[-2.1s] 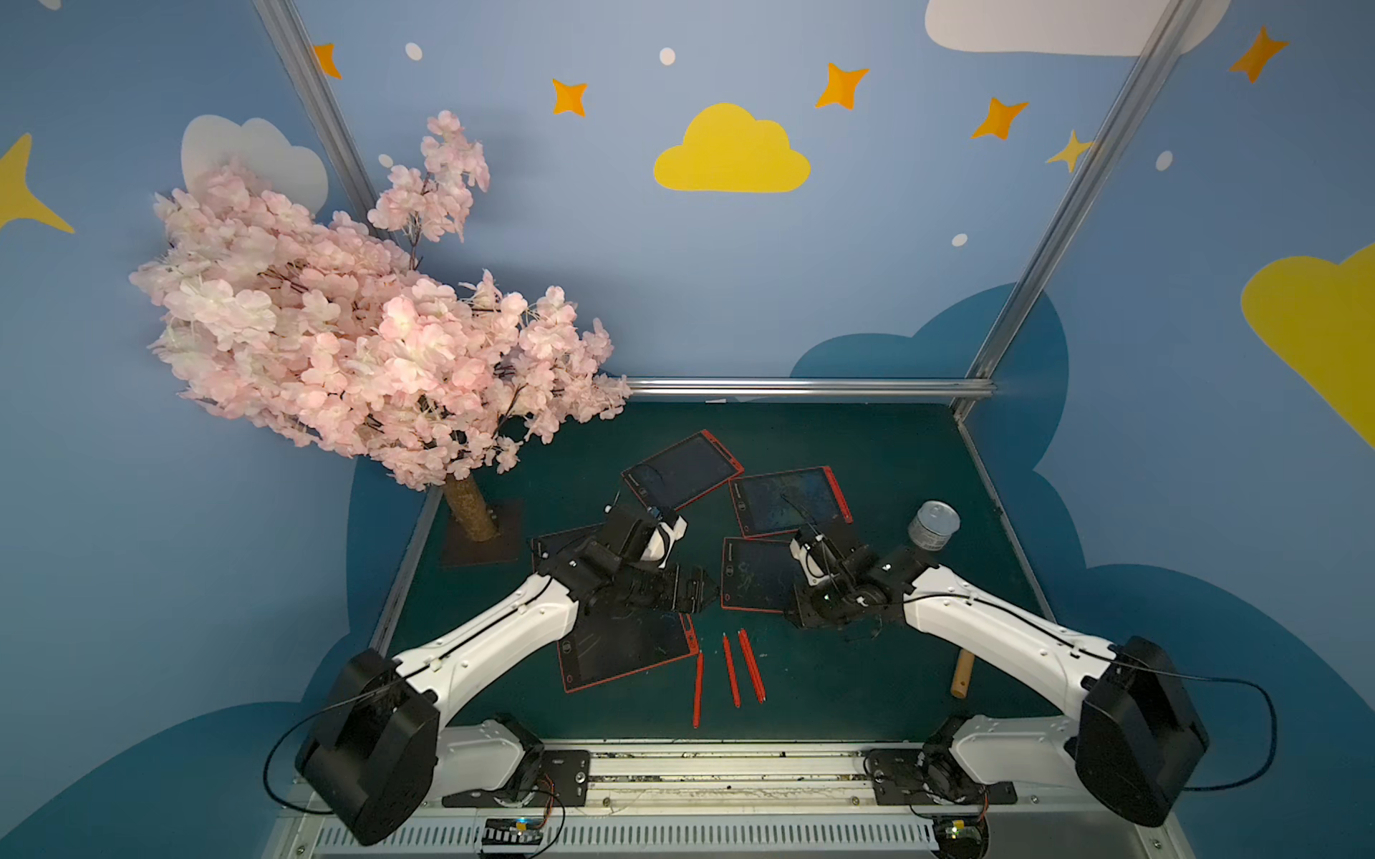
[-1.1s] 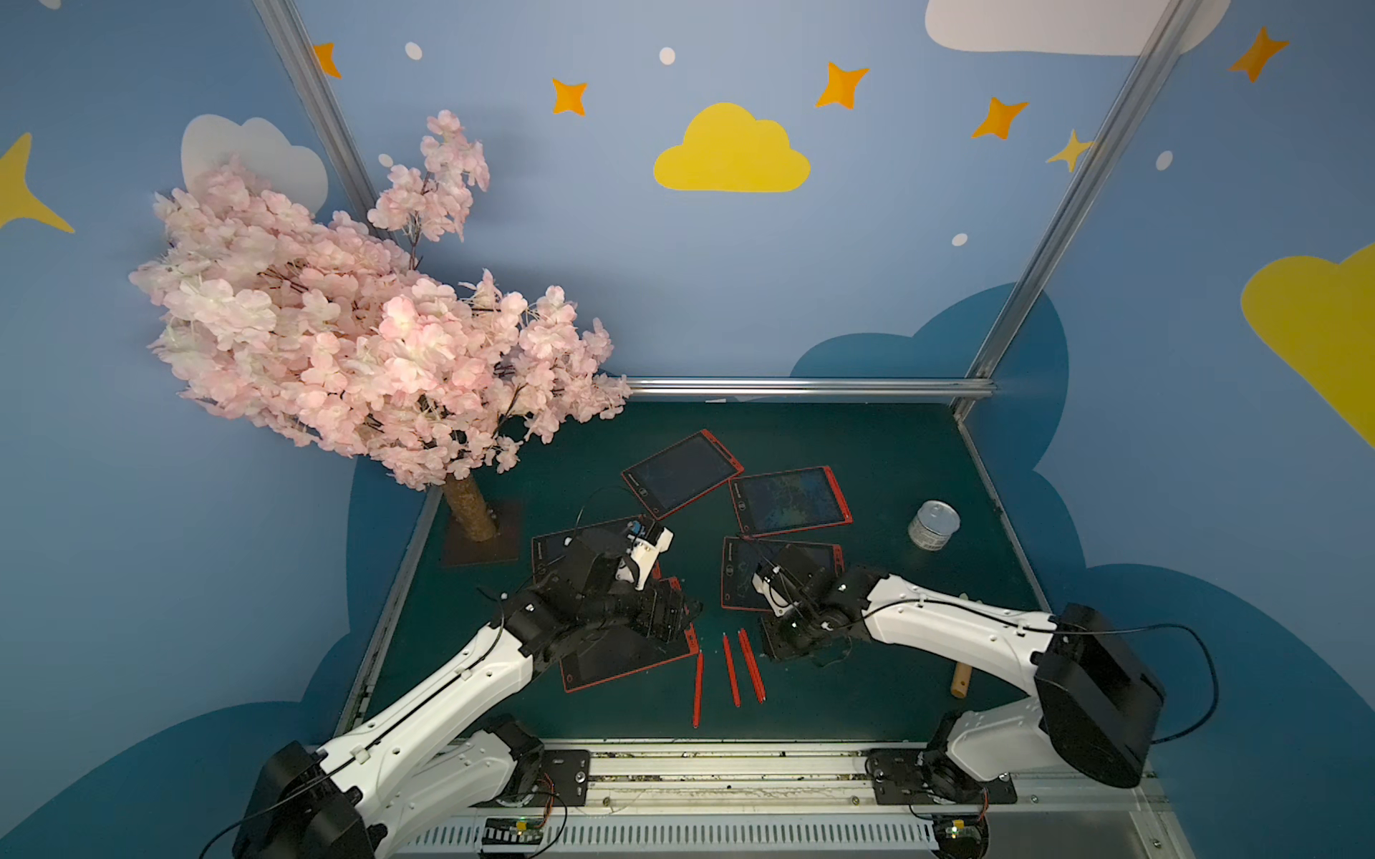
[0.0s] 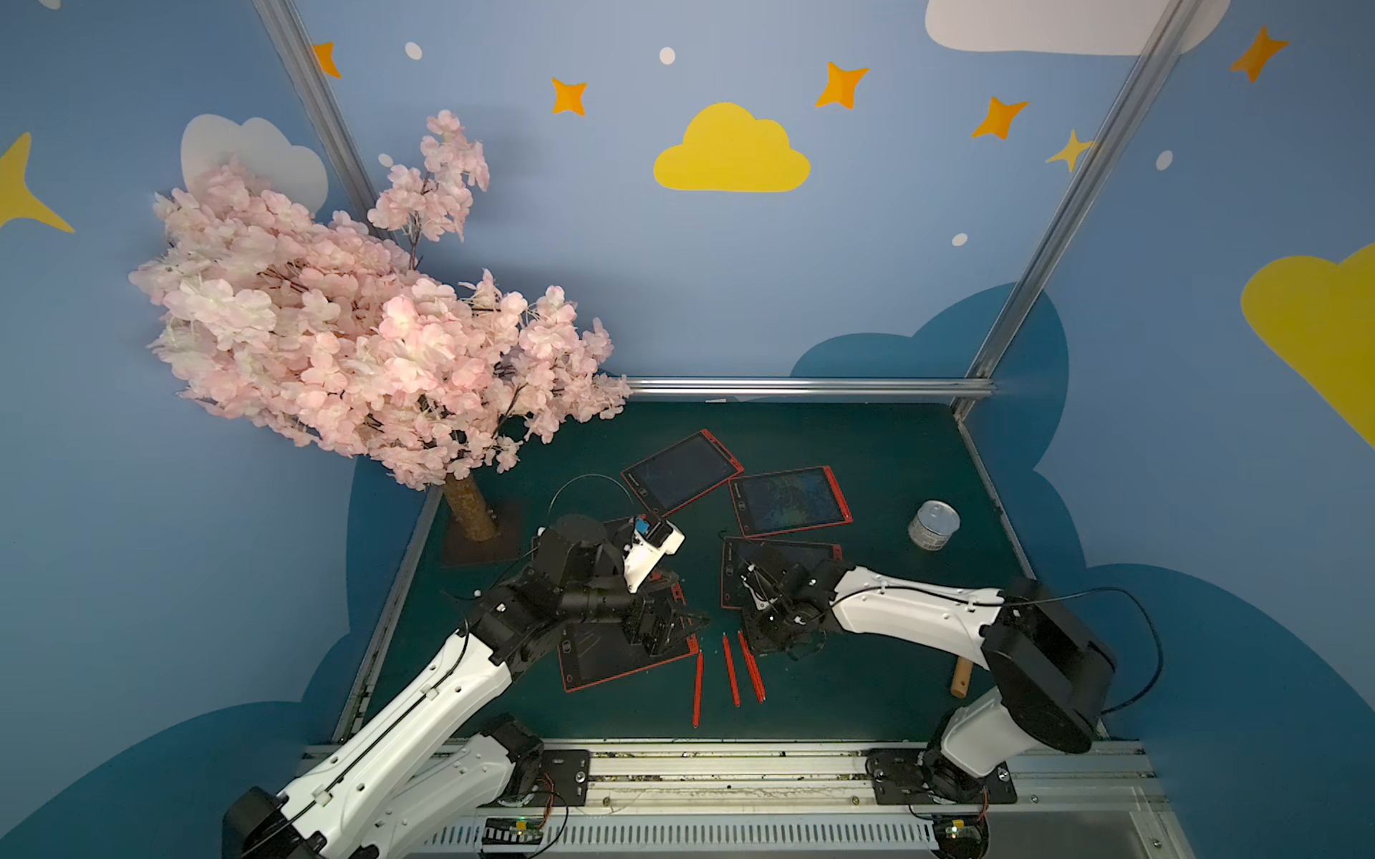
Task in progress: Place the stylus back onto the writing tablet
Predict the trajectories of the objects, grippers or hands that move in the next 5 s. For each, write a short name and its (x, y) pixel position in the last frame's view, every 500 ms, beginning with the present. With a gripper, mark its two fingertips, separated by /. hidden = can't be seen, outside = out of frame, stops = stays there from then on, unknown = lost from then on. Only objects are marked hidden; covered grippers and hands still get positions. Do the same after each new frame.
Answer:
red stylus: (754, 664) (754, 664) (756, 664) (756, 664) (755, 661) (754, 657) (754, 656) (754, 653) (754, 651) (761, 649) (788, 621)
right gripper: (763, 655)/(750, 644) (758, 659)/(743, 651) (758, 659)/(744, 654) (757, 658)/(746, 655) (755, 655)/(748, 653) (754, 651)/(748, 650) (754, 647)/(748, 647) (754, 642)/(748, 642) (754, 638)/(748, 638) (761, 636)/(754, 634) (788, 601)/(784, 595)

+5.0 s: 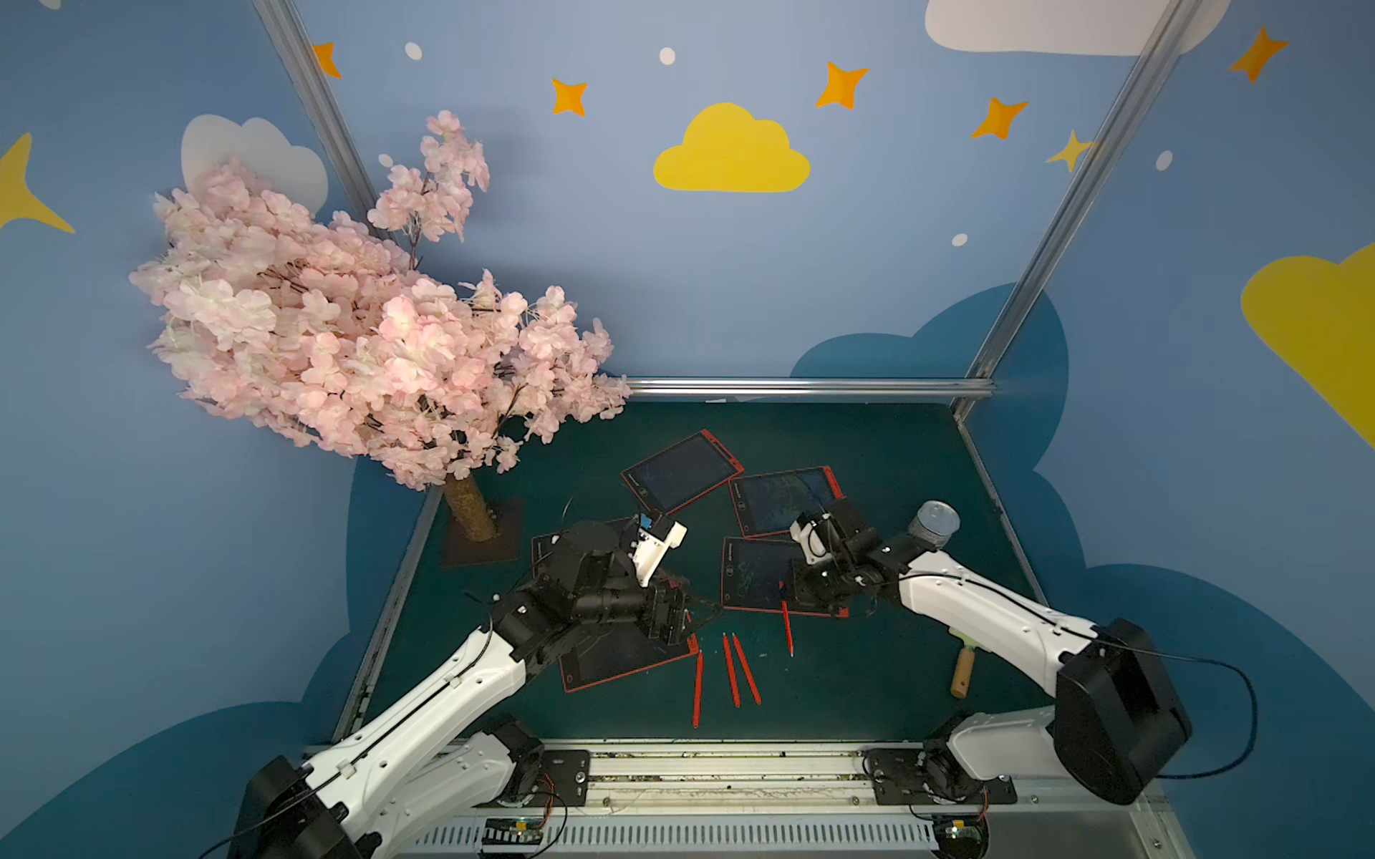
red stylus: (788, 621) (799, 593) (800, 586) (798, 586) (799, 587) (802, 585) (805, 582) (802, 584) (790, 582) (790, 592) (794, 598)
left gripper: (713, 621)/(715, 603) (753, 612)/(753, 595) (787, 599)/(787, 586) (801, 597)/(800, 585) (809, 598)/(807, 588) (810, 601)/(809, 593) (812, 604)/(812, 597) (806, 607)/(806, 601) (791, 606)/(792, 600) (787, 619)/(789, 613) (790, 622)/(792, 616)
right gripper: (788, 601)/(784, 595) (799, 572)/(798, 565) (799, 564)/(799, 557) (797, 562)/(797, 556) (798, 564)/(798, 557) (801, 561)/(801, 554) (804, 559)/(804, 552) (805, 564)/(807, 552) (843, 581)/(849, 555) (847, 591)/(854, 562) (818, 604)/(824, 578)

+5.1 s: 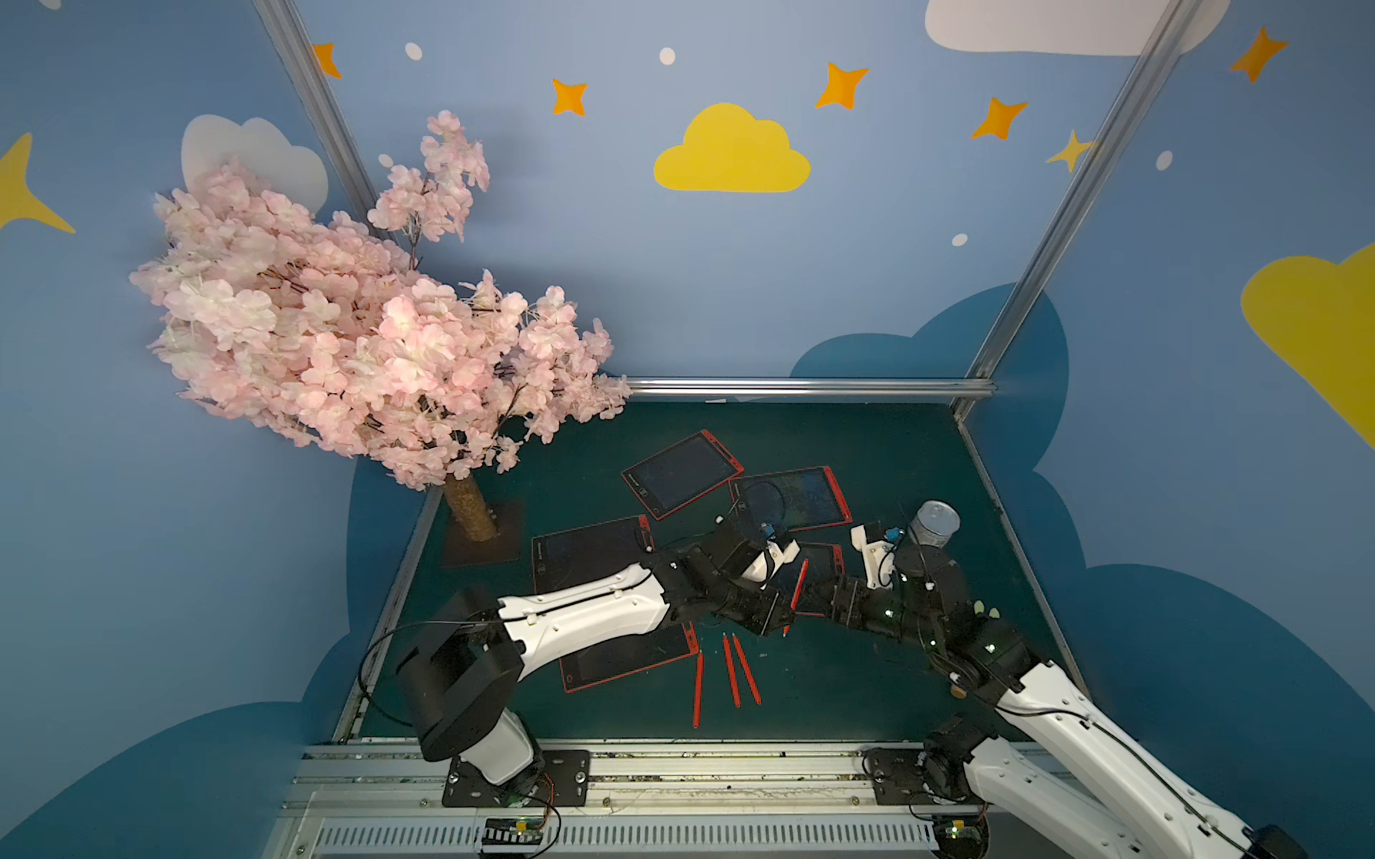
red stylus: (795, 599) (796, 599) (797, 599) (798, 598) (799, 596) (797, 594) (796, 596) (797, 599) (799, 599) (809, 594) (827, 590)

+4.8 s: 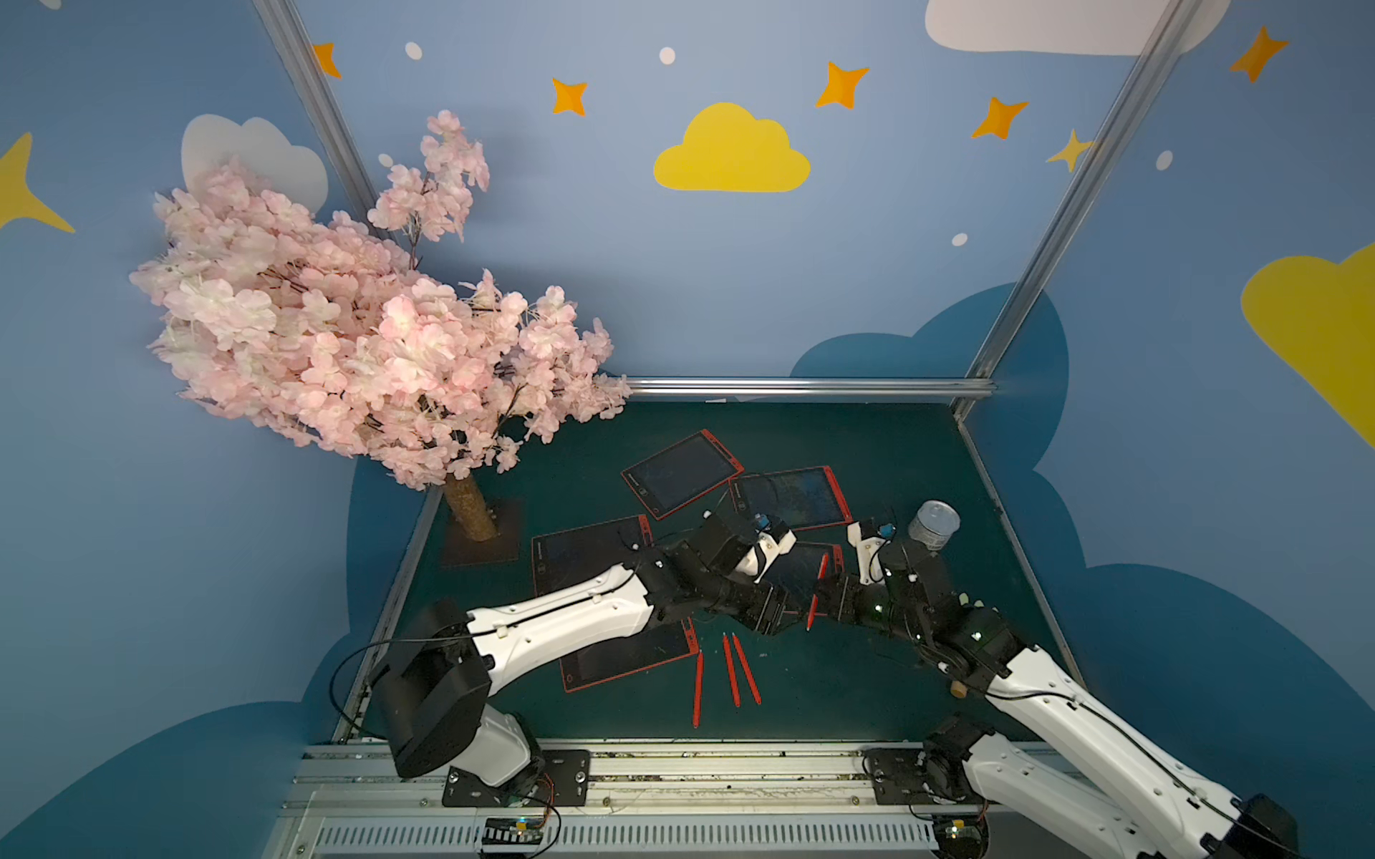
red stylus: (816, 591) (845, 587) (853, 580) (844, 573) stops
left gripper: (788, 631)/(804, 610) (771, 633)/(798, 612) (761, 632)/(789, 613) (752, 637)/(781, 618) (752, 642)/(783, 623) (754, 646)/(786, 627) stops
right gripper: (814, 593)/(816, 586) (843, 587)/(845, 580) (853, 578)/(853, 572) (844, 569)/(842, 562) (841, 567)/(839, 560) (840, 567)/(838, 561) (840, 569)/(838, 562) (842, 581)/(840, 575) stops

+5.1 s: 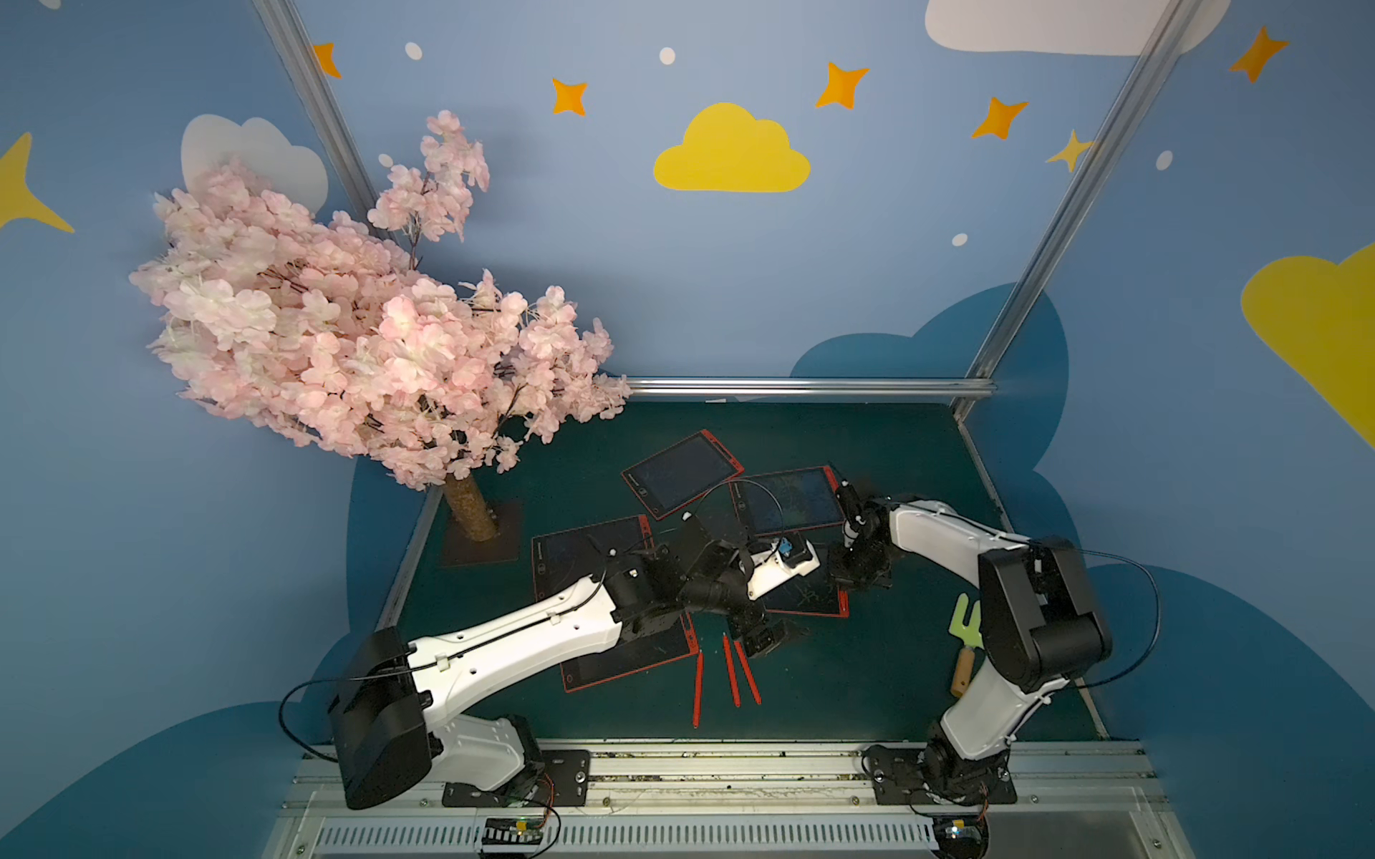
left gripper: (758, 653)/(791, 634) (758, 653)/(791, 634) (758, 653)/(791, 634) (758, 653)/(791, 634) (758, 653)/(791, 634) (758, 653)/(791, 634) (758, 653)/(791, 634) (757, 653)/(790, 634) (758, 649)/(790, 629) (758, 624)/(784, 602) (745, 601)/(764, 577)
right gripper: (840, 584)/(838, 578) (840, 584)/(838, 577) (840, 582)/(838, 576) (842, 578)/(839, 570) (843, 574)/(841, 565) (844, 571)/(842, 560) (844, 569)/(842, 559) (842, 560)/(840, 547) (837, 557)/(836, 538) (825, 581)/(827, 558) (813, 604)/(818, 583)

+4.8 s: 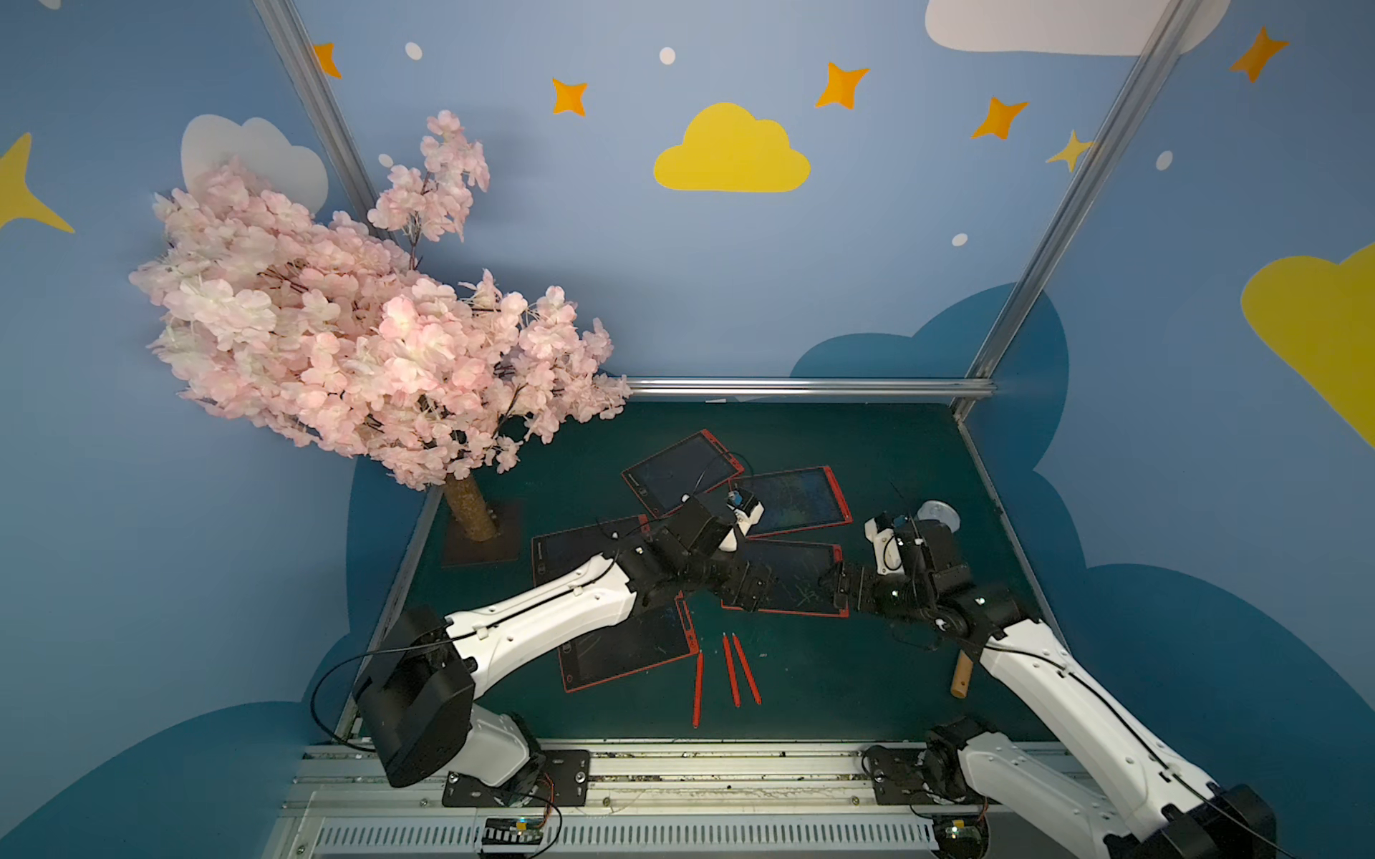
red-framed writing tablet: (782, 576) (782, 576) (782, 576) (794, 576) (805, 576) stops
left gripper: (750, 608)/(771, 584) (737, 591)/(754, 567) (746, 588)/(765, 565) (740, 555)/(758, 533) (734, 521)/(752, 500) (713, 499)/(732, 483) (670, 497)/(693, 487) (655, 502)/(679, 493) (647, 509)/(672, 501) (638, 516)/(664, 507) (629, 517)/(654, 509)
right gripper: (819, 595)/(823, 573) (804, 618)/(810, 597) (784, 627)/(793, 606) (794, 619)/(801, 597) (804, 611)/(809, 587) (809, 606)/(814, 583) (808, 607)/(812, 584) (805, 610)/(810, 587) stops

